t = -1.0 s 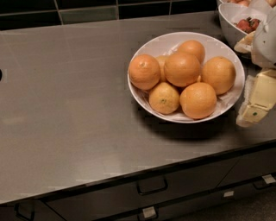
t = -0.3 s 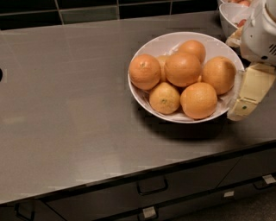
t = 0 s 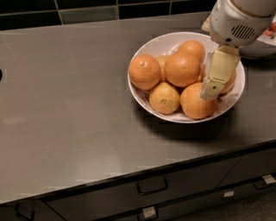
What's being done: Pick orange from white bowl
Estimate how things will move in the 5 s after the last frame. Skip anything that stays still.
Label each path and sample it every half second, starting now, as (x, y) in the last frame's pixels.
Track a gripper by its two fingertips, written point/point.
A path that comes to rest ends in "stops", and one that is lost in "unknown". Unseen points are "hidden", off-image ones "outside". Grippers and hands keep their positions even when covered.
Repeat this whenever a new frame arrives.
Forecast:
robot gripper: (207, 98)/(204, 28) (203, 93)/(202, 26) (198, 88)/(200, 27) (190, 88)/(192, 34) (189, 90)/(191, 32) (186, 89)/(188, 35) (179, 84)/(182, 45) (176, 85)/(180, 47) (174, 86)/(178, 49) (175, 88)/(179, 53) (176, 88)/(179, 55)

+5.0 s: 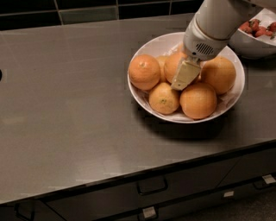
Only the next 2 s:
orange: (182, 69) (182, 69) (181, 66) (180, 55) (181, 41)
robot gripper: (176, 88)/(179, 55) (176, 88)/(179, 55) (175, 85)/(178, 51) (174, 74)/(178, 39) (176, 62)/(179, 25)

